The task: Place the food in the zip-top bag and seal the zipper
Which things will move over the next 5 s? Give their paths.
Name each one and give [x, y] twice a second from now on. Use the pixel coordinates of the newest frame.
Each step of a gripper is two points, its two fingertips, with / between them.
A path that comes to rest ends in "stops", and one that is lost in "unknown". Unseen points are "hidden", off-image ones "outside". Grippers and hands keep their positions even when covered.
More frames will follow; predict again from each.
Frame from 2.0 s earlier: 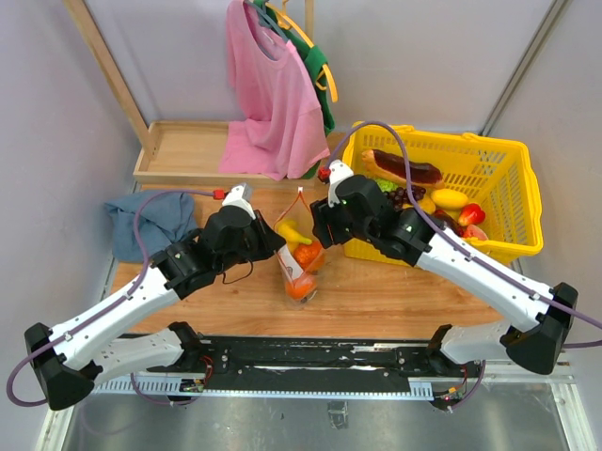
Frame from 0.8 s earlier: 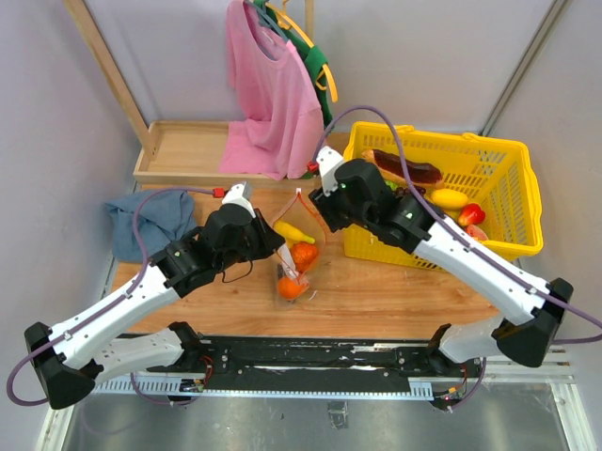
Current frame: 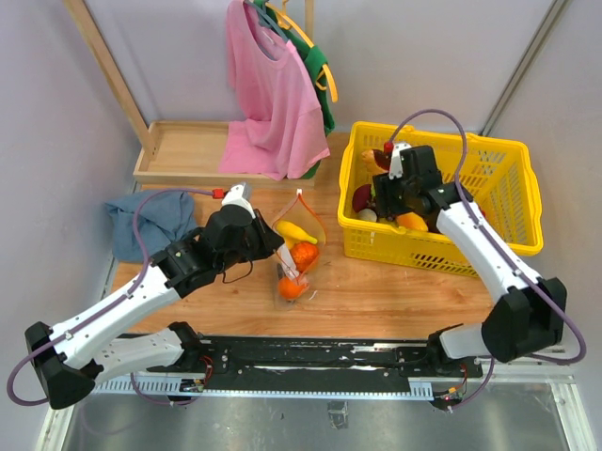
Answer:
white garlic bulb: [369, 217] [369, 217] [365, 218] [366, 215] [374, 198] [356, 194] [313, 222] [299, 237] [291, 248] [284, 259] [285, 261]
robot's right gripper: [378, 208]/[397, 202] [364, 223]/[381, 220] [364, 224]/[376, 223] [367, 222]/[368, 221] [384, 200]/[385, 200] [369, 186]/[370, 185] [315, 224]/[316, 223] [297, 221]/[308, 215] [302, 216]/[322, 204] [310, 228]/[326, 217] [302, 223]/[302, 222]

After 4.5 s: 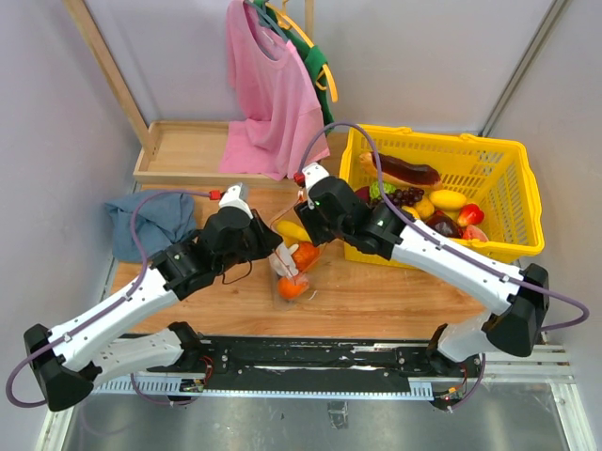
clear zip-top bag with orange zipper: [297, 250] [297, 252] [296, 254] [293, 252] [291, 251] [290, 251] [289, 252] [286, 255] [288, 259] stops
white garlic bulb: [283, 259] [285, 261] [287, 262] [284, 261] [282, 260] [282, 260] [281, 261] [279, 264] [281, 269] [283, 274] [284, 276]
yellow banana: [294, 231] [293, 231] [292, 231] [288, 230] [285, 229] [284, 230] [282, 231] [278, 237] [273, 243] [269, 249] [266, 252]
orange fruit: [293, 286] [300, 283] [307, 280] [303, 281] [300, 282] [300, 282] [300, 282] [301, 282] [305, 281] [309, 281] [310, 280]
robot's left gripper: [281, 237]/[281, 237] [280, 238]/[280, 238] [291, 237]/[292, 237] [280, 237]/[296, 235] [242, 201]/[264, 199] [231, 196]/[259, 204] [238, 199]/[261, 223] [247, 193]/[262, 220] [255, 203]/[265, 230] [253, 216]/[260, 236] [257, 227]/[258, 228]
robot's right gripper: [309, 228]/[324, 218] [300, 221]/[300, 220] [286, 212]/[286, 212] [291, 220]/[291, 219] [294, 213]/[295, 212] [294, 213]/[294, 212] [291, 215]/[291, 214] [284, 217]/[284, 216] [272, 220]/[272, 219] [276, 226]/[275, 225] [273, 228]/[272, 227]

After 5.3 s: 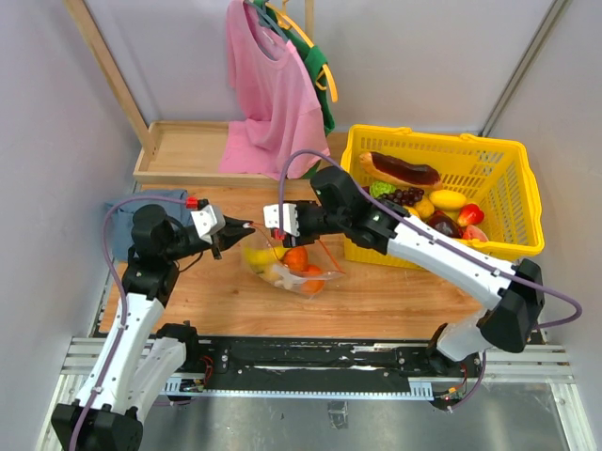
white garlic bulb: [285, 278] [284, 278] [283, 277] [285, 277] [288, 279] [289, 279] [289, 279] [294, 277] stops
robot's left gripper: [254, 227]/[254, 228] [251, 225]/[251, 226] [250, 224]/[250, 225] [253, 232]/[253, 234] [254, 235]/[254, 236] [252, 234]/[253, 235] [253, 235]/[254, 236] [254, 235]/[257, 242] [257, 236]/[260, 242] [262, 243]/[262, 243] [262, 243]/[262, 243]
robot's right gripper: [281, 235]/[280, 217] [325, 262]/[331, 224] [332, 268]/[333, 259] [357, 239]/[357, 239] [340, 254]/[349, 226] [277, 248]/[284, 208] [268, 249]/[271, 223] [274, 241]/[274, 240] [282, 246]/[282, 245] [274, 252]/[273, 240] [257, 244]/[256, 234]

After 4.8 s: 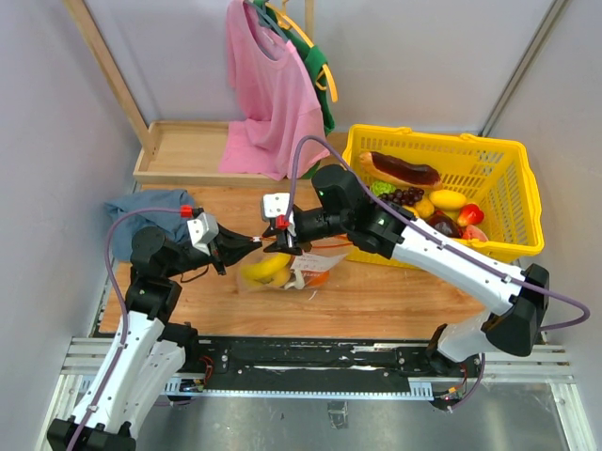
clear zip-top bag with orange zipper: [289, 264] [289, 264] [289, 263] [288, 260] [284, 252] [275, 244] [267, 232] [263, 211] [261, 209] [266, 241] [266, 244]
white garlic bulb: [296, 280] [296, 280] [295, 280] [293, 277] [284, 269] [275, 262] [268, 249] [269, 227] [268, 222] hidden hidden
yellow banana: [266, 265] [267, 265] [267, 264] [266, 261] [262, 249] [252, 240] [244, 228] [244, 210] [245, 210] [245, 246] [245, 250]
small orange pumpkin: [301, 258] [301, 258] [301, 258] [300, 255] [294, 249] [284, 244] [276, 232] [275, 209] [273, 204] [283, 249] [285, 255]
orange fruit: [317, 274] [317, 274] [316, 273] [315, 272] [308, 269] [301, 263] [295, 250] [295, 226] [294, 215] [293, 228] [293, 229]
robot's left gripper: [262, 243]/[262, 243] [262, 243]/[262, 243] [261, 239]/[261, 239] [259, 236]/[259, 236] [248, 221]/[248, 221] [231, 211]/[231, 211] [215, 207]/[215, 207] [210, 183]/[210, 183] [220, 198]/[221, 198] [193, 215]/[215, 206] [162, 208]/[196, 198]
robot's right gripper: [263, 250]/[262, 238] [253, 242]/[252, 235] [259, 238]/[259, 234] [277, 231]/[277, 228] [294, 229]/[295, 226] [308, 228]/[308, 225] [310, 223]/[311, 220] [306, 183]/[307, 180] [306, 198]/[307, 195] [306, 229]/[315, 205] [346, 187]/[380, 165]

